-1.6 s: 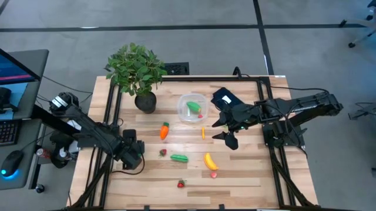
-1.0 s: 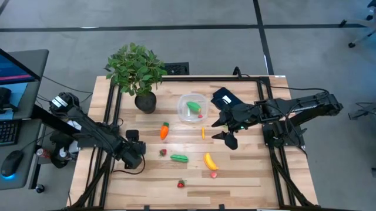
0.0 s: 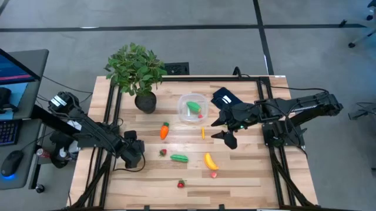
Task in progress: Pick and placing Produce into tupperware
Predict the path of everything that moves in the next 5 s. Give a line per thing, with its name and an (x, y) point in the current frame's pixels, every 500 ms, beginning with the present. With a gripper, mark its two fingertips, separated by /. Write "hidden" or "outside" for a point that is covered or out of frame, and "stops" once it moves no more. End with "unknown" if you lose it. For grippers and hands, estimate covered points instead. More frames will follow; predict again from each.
dark green toy vegetable: hidden hidden hidden hidden (164, 138) (174, 120) (182, 118) (187, 112) stops
robot's left gripper: (138, 144)/(139, 157) (139, 146)/(139, 156) (143, 146)/(144, 155) (150, 142)/(152, 152) (164, 131)/(167, 141) (174, 116)/(179, 124) (183, 116)/(188, 123) (189, 110)/(195, 115) (186, 106)/(192, 111) (185, 106)/(191, 111) (184, 104)/(191, 110)
robot's right gripper: (212, 136)/(212, 126) (212, 136)/(212, 126) (212, 136)/(212, 126) (212, 137)/(212, 127) (229, 127)/(229, 116) (251, 117)/(253, 107) (249, 122)/(252, 112) stops

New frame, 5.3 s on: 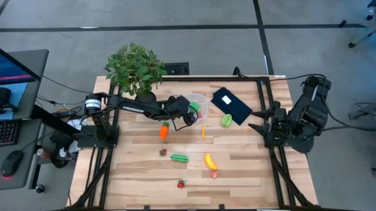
robot's left gripper: (186, 106)/(194, 113) (189, 118)/(194, 126) (170, 133)/(172, 143) (155, 139)/(156, 150) (144, 131)/(146, 142) (139, 129)/(145, 138) (139, 125)/(145, 135) stops
robot's right gripper: (249, 124)/(251, 114) (247, 130)/(250, 120) (243, 130)/(247, 120) (239, 124)/(245, 118) (231, 127)/(239, 123) (230, 125)/(239, 123) (225, 121)/(233, 122) stops

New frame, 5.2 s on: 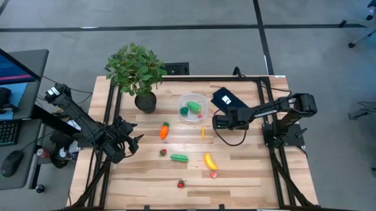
robot's right gripper: (222, 125)/(231, 125) (221, 122)/(230, 122) (222, 121)/(230, 121) (215, 129)/(223, 128) (219, 128)/(225, 125) (232, 127)/(232, 119) (231, 119)/(229, 111) (231, 122)/(228, 114) (227, 123)/(224, 115) stops

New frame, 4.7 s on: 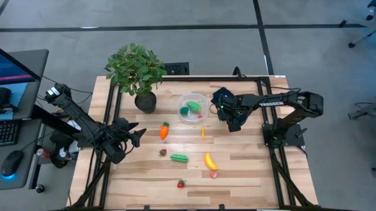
light green toy starfruit: hidden hidden (225, 118) (225, 118) (225, 117) (222, 114) (211, 104) (200, 94) (198, 98) (196, 99) (194, 100)
robot's right gripper: (226, 121)/(225, 116) (226, 121)/(225, 116) (226, 122)/(225, 115) (226, 122)/(225, 115) (226, 121)/(225, 116) (223, 119)/(223, 114) (210, 106)/(210, 101) (199, 97)/(200, 91) (196, 93)/(197, 86) (196, 95)/(198, 90) (197, 97)/(198, 92)

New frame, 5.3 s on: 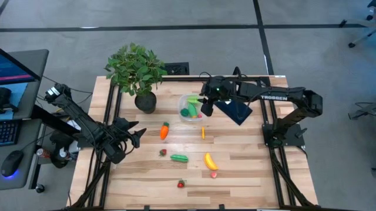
robot's left gripper: (139, 122)/(146, 129) (143, 126)/(149, 135) (142, 125)/(148, 132) (142, 128)/(149, 135) (152, 131)/(160, 136) (157, 127)/(165, 130) (160, 126)/(169, 131) (163, 128)/(171, 133) (164, 127)/(170, 132) stops
robot's right gripper: (198, 100)/(199, 96) (207, 122)/(208, 118) (224, 143)/(226, 139) (235, 155)/(238, 151) (235, 155)/(238, 151) (240, 160)/(246, 154) stops

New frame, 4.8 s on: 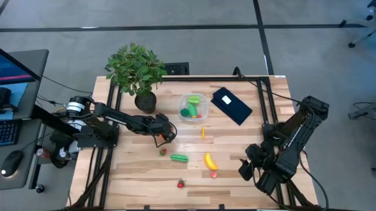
orange toy carrot: (164, 131) (169, 131) (179, 121) (190, 111) (191, 104) (190, 101) hidden hidden hidden hidden (187, 104)
robot's left gripper: (165, 127)/(170, 131) (172, 127)/(176, 131) (186, 123)/(190, 128) (192, 110)/(196, 114) (193, 102)/(197, 106) (191, 98)/(196, 101) (187, 96)/(192, 99) (188, 98)/(194, 102) (192, 124)/(192, 130) (173, 140)/(172, 147) (159, 132)/(160, 140)
robot's right gripper: (241, 159)/(246, 153) (241, 159)/(246, 152) (241, 159)/(246, 152) (240, 158)/(246, 152) (240, 158)/(246, 152) (240, 159)/(245, 153) (240, 159)/(245, 153) (240, 159)/(245, 153) (236, 155)/(241, 148) (225, 158)/(229, 151) (217, 165)/(221, 159)

